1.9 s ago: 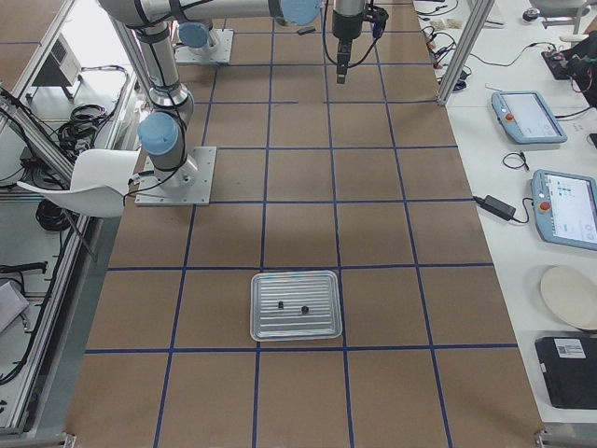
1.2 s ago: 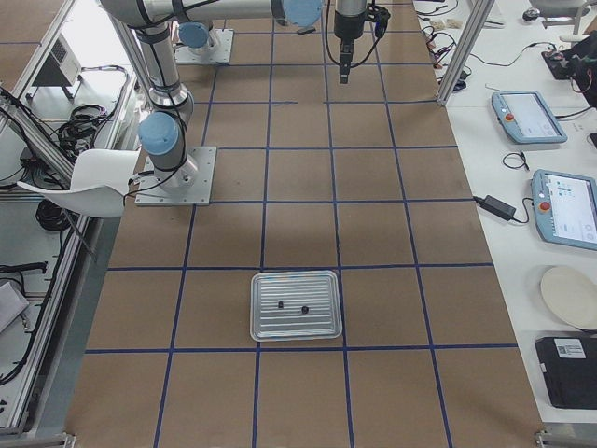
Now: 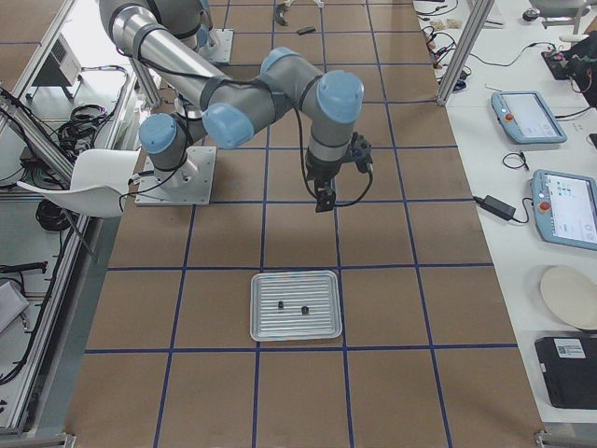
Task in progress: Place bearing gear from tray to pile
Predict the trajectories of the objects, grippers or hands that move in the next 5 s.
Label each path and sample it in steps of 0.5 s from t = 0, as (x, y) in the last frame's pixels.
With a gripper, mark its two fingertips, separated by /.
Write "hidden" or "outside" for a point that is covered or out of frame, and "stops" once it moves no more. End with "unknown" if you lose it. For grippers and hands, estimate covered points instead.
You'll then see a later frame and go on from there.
small black bearing gear: (281, 304) (281, 304) (281, 304) (281, 304) hidden hidden (293, 300) (315, 244) (332, 186) (335, 138) (328, 104)
robot's right gripper: (314, 176)/(322, 205) (293, 255)/(303, 285) (282, 285)/(291, 313) (280, 290)/(289, 315) (281, 295)/(288, 317) (282, 304)/(285, 312) (281, 300)/(284, 308) (308, 247)/(310, 254) (331, 181)/(332, 187) (336, 130)/(335, 136) (327, 100)/(326, 105)

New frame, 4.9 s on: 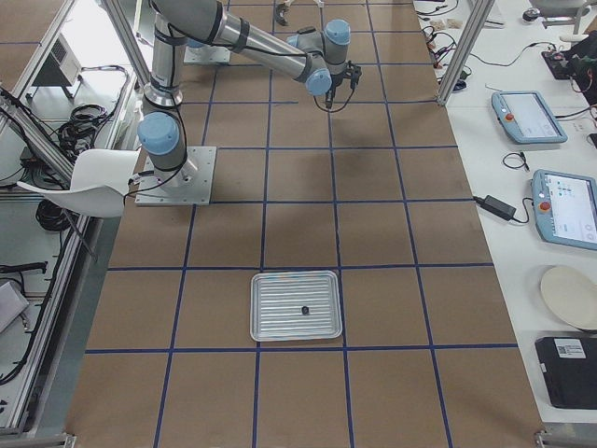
small black bearing gear: (328, 105) (324, 101) (321, 97) (321, 97) (321, 97) (321, 97) (321, 97) (322, 97) (323, 98) (325, 79) (329, 55)
small black bearing gear: (305, 309) (305, 309) (305, 309) (305, 309) (305, 309) hidden hidden hidden hidden hidden (335, 235)
robot's left gripper: outside outside outside outside (317, 11)/(319, 24) (326, 43)/(329, 56) (325, 73)/(328, 87) (322, 86)/(323, 100) (321, 91)/(322, 100) (324, 88)/(325, 92) (331, 55)/(332, 59)
robot's right gripper: (329, 103)/(328, 108) (322, 92)/(321, 97) (339, 94)/(336, 111) (341, 150)/(342, 171) (311, 237)/(319, 264) (303, 285)/(314, 311) (306, 297)/(317, 319) (309, 306)/(313, 313) (309, 308)/(311, 314) (307, 299)/(309, 304) (325, 257)/(327, 262)

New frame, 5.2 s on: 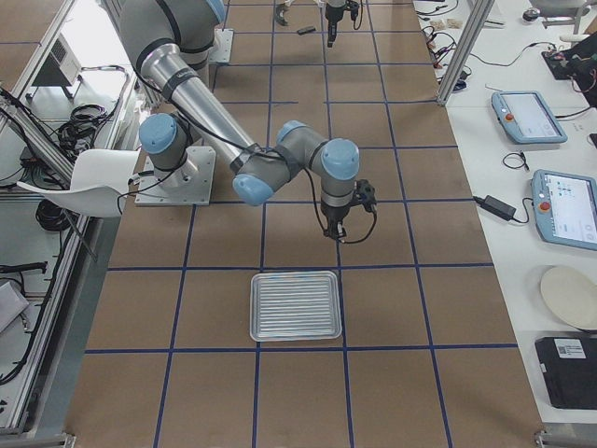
small black bearing gear: (330, 46) (321, 31) (313, 17) (316, 17) hidden hidden hidden hidden hidden hidden hidden
small black bearing gear: (335, 235) (340, 186) (345, 139) (342, 133) hidden hidden hidden (337, 98) stops
robot's left gripper: (328, 43)/(329, 46) (317, 17)/(317, 20) (309, 16)/(309, 18) (312, 14)/(313, 19) (322, 7)/(322, 17) (328, 12)/(329, 24) (328, 22)/(330, 34) (328, 37)/(332, 49) (330, 64)/(336, 75) (332, 83)/(338, 95) (333, 91)/(339, 103)
robot's right gripper: (332, 230)/(334, 236) (346, 166)/(346, 170) (346, 137)/(345, 141) (345, 133)/(344, 137) (335, 110)/(334, 113) (330, 89)/(329, 93) (339, 75)/(335, 89) (338, 76)/(335, 96) (327, 74)/(324, 92) (322, 70)/(319, 88) (323, 69)/(319, 88)

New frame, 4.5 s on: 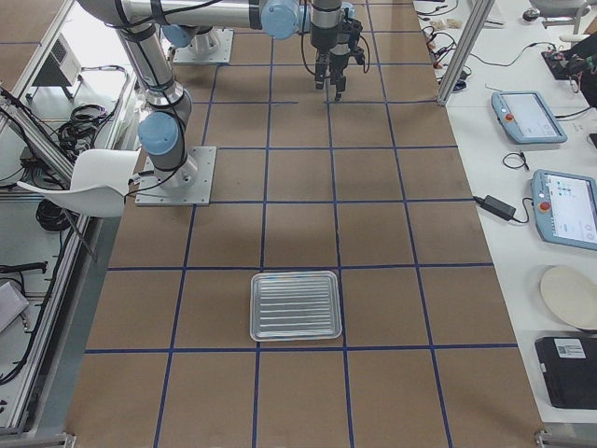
robot's left gripper: (332, 83)/(338, 95) (333, 91)/(339, 103) (336, 98)/(338, 103) (339, 89)/(340, 92) (337, 57)/(337, 61) (326, 29)/(326, 33) (315, 18)/(315, 20) (311, 17)/(311, 20) (317, 8)/(317, 18) (331, 7)/(332, 19) outside/(331, 2)

